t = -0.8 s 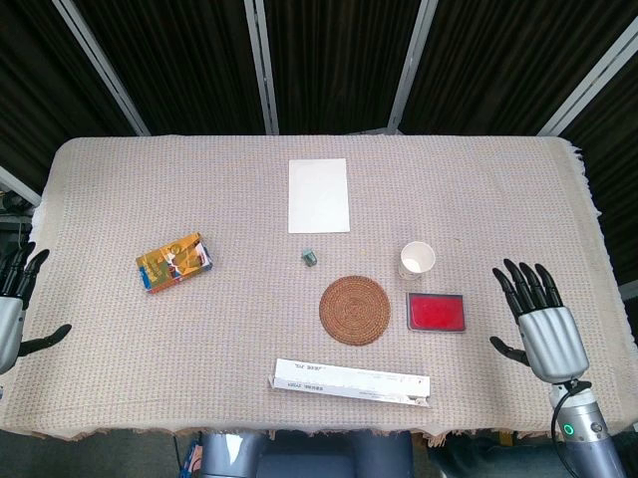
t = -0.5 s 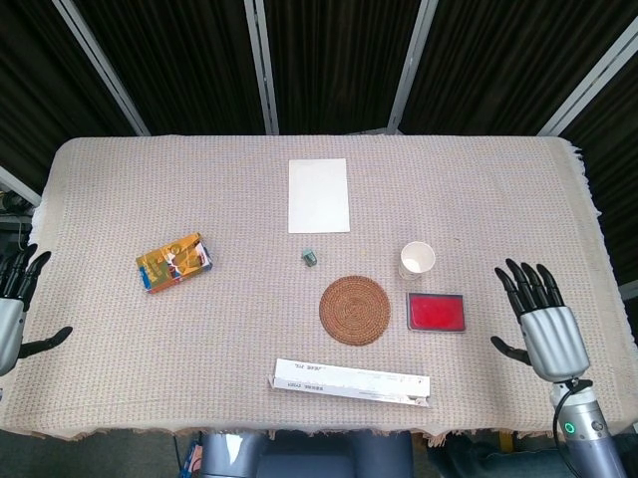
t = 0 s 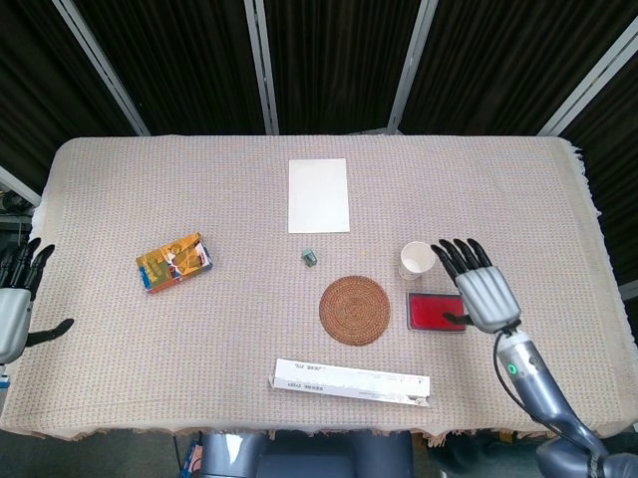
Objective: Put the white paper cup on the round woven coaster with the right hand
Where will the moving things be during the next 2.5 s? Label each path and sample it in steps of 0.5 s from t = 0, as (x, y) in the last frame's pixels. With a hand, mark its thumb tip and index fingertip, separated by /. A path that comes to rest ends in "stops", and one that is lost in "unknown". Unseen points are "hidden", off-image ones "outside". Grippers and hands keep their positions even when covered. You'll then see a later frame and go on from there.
white paper cup: (417, 260) (417, 260) (414, 260) (401, 267) (358, 297) (346, 307)
right hand: (445, 315)/(433, 246) (417, 281)/(405, 218) (413, 275)/(404, 226) (400, 277)/(390, 239) (362, 309)/(342, 273) (357, 328)/(325, 283)

